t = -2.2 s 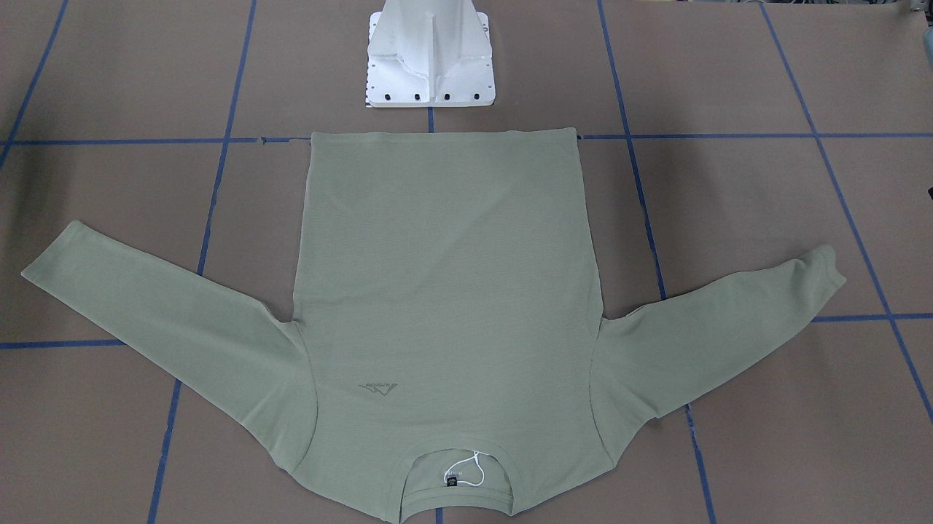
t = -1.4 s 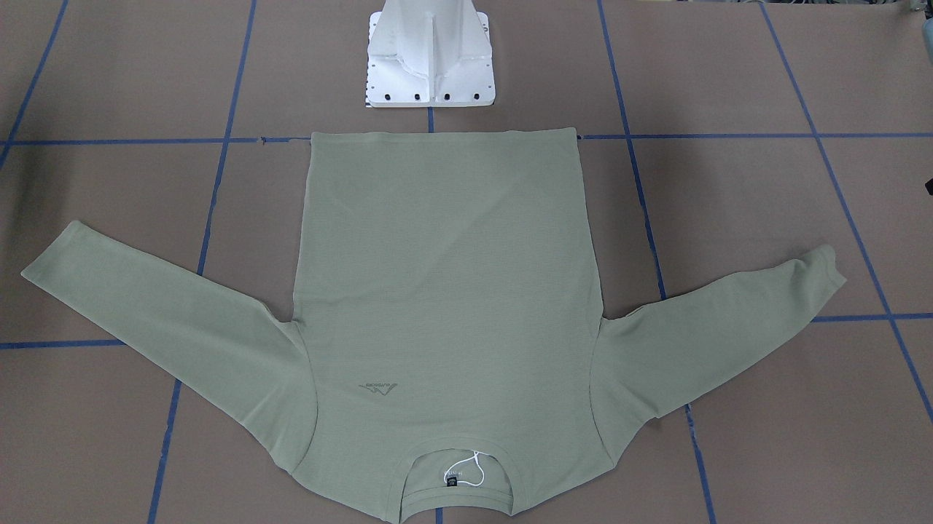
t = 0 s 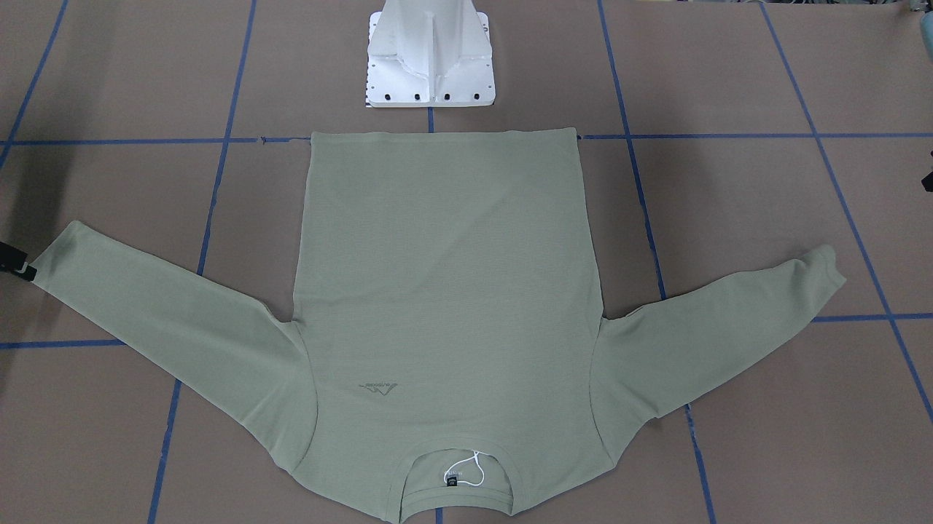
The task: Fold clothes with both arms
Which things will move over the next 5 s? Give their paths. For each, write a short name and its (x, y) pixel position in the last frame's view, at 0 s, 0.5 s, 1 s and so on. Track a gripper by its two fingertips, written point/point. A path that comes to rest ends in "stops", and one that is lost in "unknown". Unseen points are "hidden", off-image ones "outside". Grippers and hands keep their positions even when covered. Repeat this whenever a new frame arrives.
green long-sleeved shirt: (446, 329) (446, 329) (446, 329) (446, 329) (446, 329) (449, 329) (456, 330) (466, 330) (481, 328) (488, 326) (490, 326)
robot's right gripper: (33, 275)/outside (43, 272)/(10, 273) (42, 272)/(13, 272) (39, 273)/(18, 273) (31, 273)/(30, 273) (61, 274)/(60, 274) (205, 297)/(204, 297) (401, 315)/(400, 315) (548, 313)/(547, 313) (612, 285)/(610, 285) (619, 286)/(617, 286)

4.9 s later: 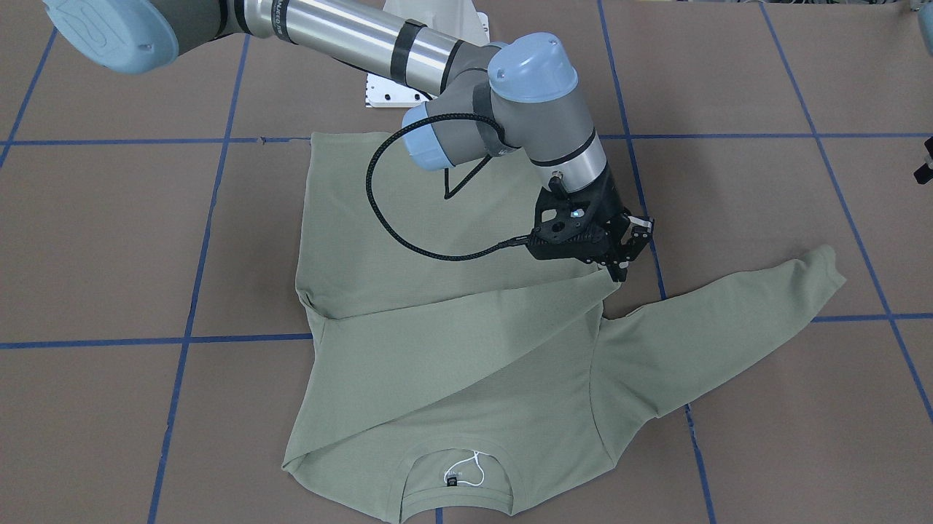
robot's left gripper: outside/(918, 181) outside/(918, 181) outside/(911, 186) outside/(903, 231) (905, 255)/(862, 250) (881, 260)/(840, 255) (861, 277)/(823, 272) (856, 280)/(821, 276) (850, 280)/(822, 277) (838, 280)/(828, 279) (831, 280)/(830, 280)
robot's right gripper: (620, 283)/(619, 283) (639, 297)/(624, 297) (675, 293)/(611, 291) (583, 301)/(522, 290) (455, 292)/(403, 280) (435, 288)/(385, 276) (436, 286)/(386, 274) (436, 285)/(387, 273) (433, 285)/(384, 273) (430, 283)/(381, 271) (427, 280)/(379, 268)

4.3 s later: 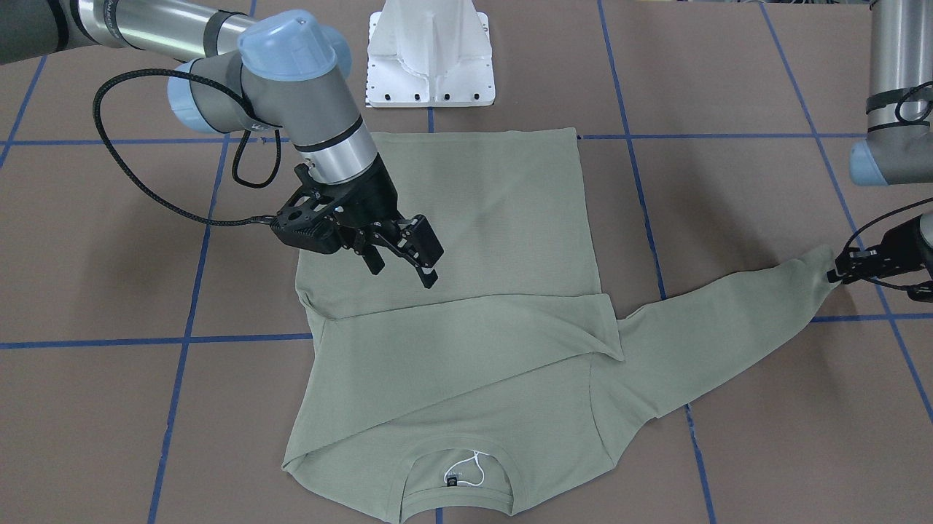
green long-sleeved shirt: (490, 326) (489, 326) (488, 326) (486, 326) (476, 325) (467, 324) (460, 323) stops
robot's left gripper: (841, 280)/(827, 279) (831, 280)/(831, 280) (820, 275)/(819, 275) (778, 245)/(778, 245) (673, 238)/(673, 238) (531, 272)/(530, 272) (405, 316)/(405, 315) (341, 320)/(341, 320) (315, 310)/(314, 310) (303, 310)/(301, 310) (333, 314)/(304, 310)
robot's right gripper: (430, 284)/(381, 272) (428, 280)/(380, 268) (424, 275)/(375, 264) (389, 256)/(343, 248) (340, 256)/(297, 245) (269, 258)/(230, 245) (224, 252)/(188, 237) (180, 234)/(146, 221) (164, 227)/(129, 215) (160, 225)/(125, 212) (193, 221)/(155, 210)

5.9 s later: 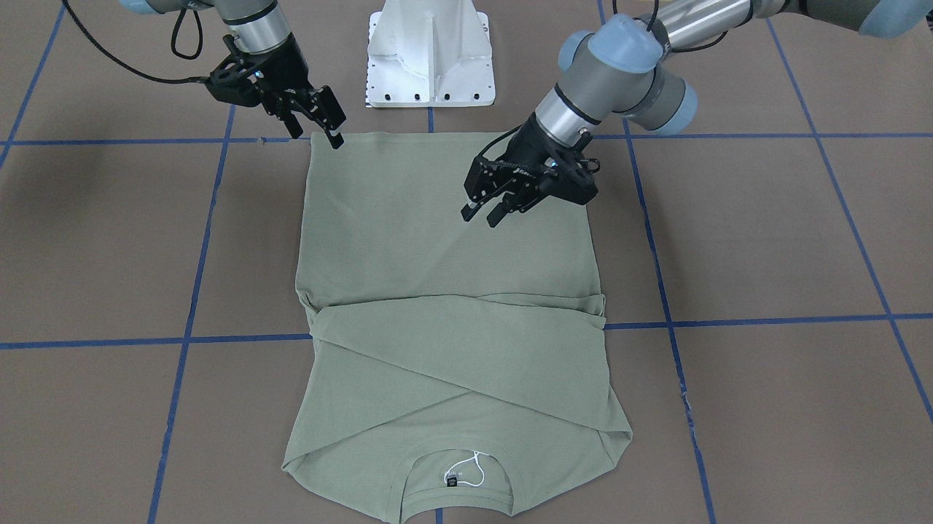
robot's left gripper: (488, 224)/(464, 218) (514, 184)/(490, 178) (517, 176)/(491, 170) (520, 178)/(493, 171) (520, 178)/(493, 172) (520, 179)/(493, 173) (520, 180)/(493, 174) (518, 179)/(491, 173) (519, 175)/(493, 171) (543, 152)/(519, 155) (571, 142)/(548, 148)
robot's right gripper: (338, 147)/(301, 138) (342, 127)/(310, 115) (324, 131)/(300, 115) (326, 135)/(303, 119) (326, 142)/(302, 126) (329, 152)/(305, 136) (328, 153)/(308, 140) (317, 148)/(316, 148) (319, 137)/(318, 137) stops

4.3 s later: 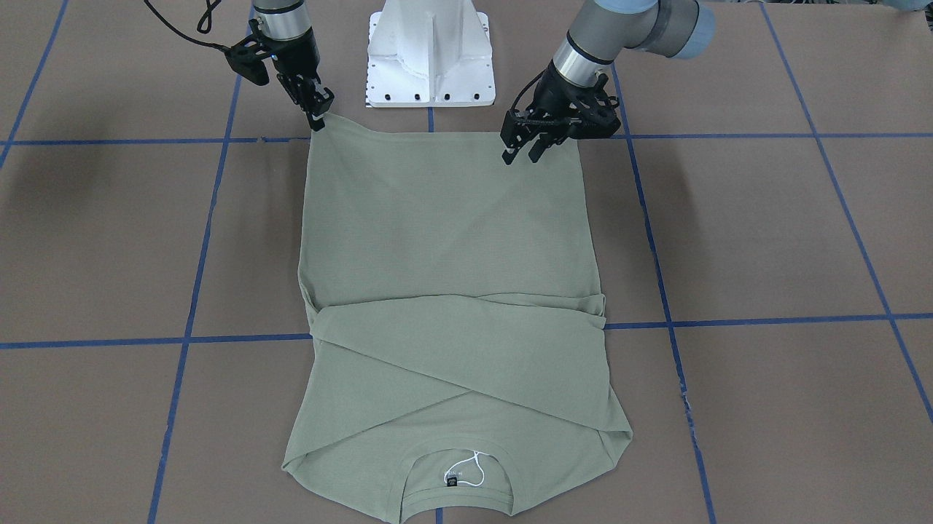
green long-sleeved shirt: (455, 322) (455, 322) (455, 322) (455, 322) (455, 322) (455, 322) (455, 322) (455, 314) (456, 292) (455, 281) (459, 302)
robot's left gripper: (530, 161)/(505, 163) (561, 143)/(539, 148) (577, 139)/(555, 145) (579, 135)/(558, 141) (583, 134)/(561, 140) (581, 132)/(561, 138) (574, 131)/(563, 135) (566, 124)/(565, 124) (546, 70)/(545, 70) (542, 65)/(541, 65) (562, 127)/(560, 127)
robot's right gripper: (319, 130)/(318, 130) (319, 130)/(318, 129) (319, 130)/(318, 130) (318, 131)/(318, 130) (318, 131)/(318, 130) (318, 131)/(318, 131) (317, 131)/(317, 131) (318, 131)/(317, 130) (319, 112)/(318, 111) (300, 100)/(300, 100) (303, 170)/(303, 170)

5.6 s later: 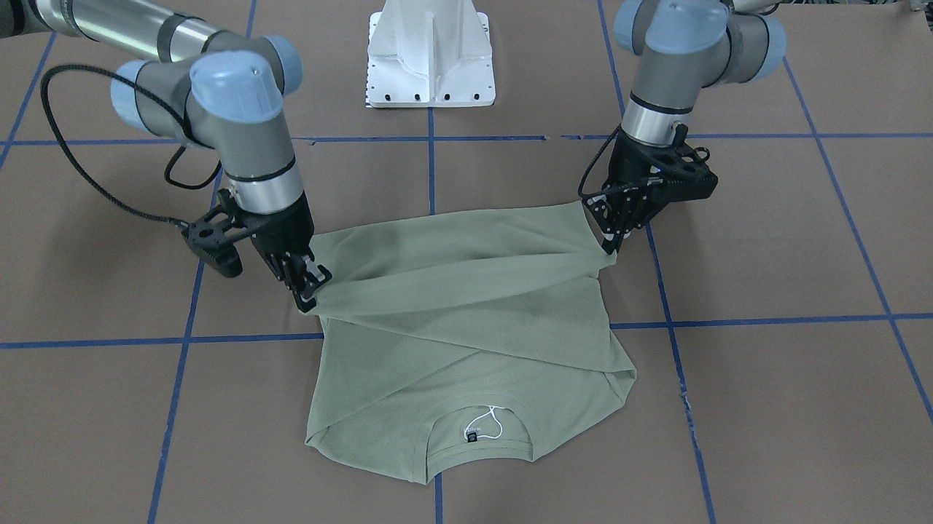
robot's left gripper: (610, 254)/(609, 255) (636, 322)/(635, 322) (647, 346)/(646, 346) (645, 352)/(643, 353) (652, 354)/(640, 357) stops
robot's right gripper: (308, 309)/(307, 308) (306, 387)/(305, 386) (314, 416)/(313, 415) (308, 424)/(308, 423) (317, 438)/(293, 416) (315, 416)/(277, 385) (316, 320)/(285, 296) (322, 293)/(292, 270) (322, 289)/(294, 267) (313, 287)/(293, 271) (301, 272)/(300, 271)

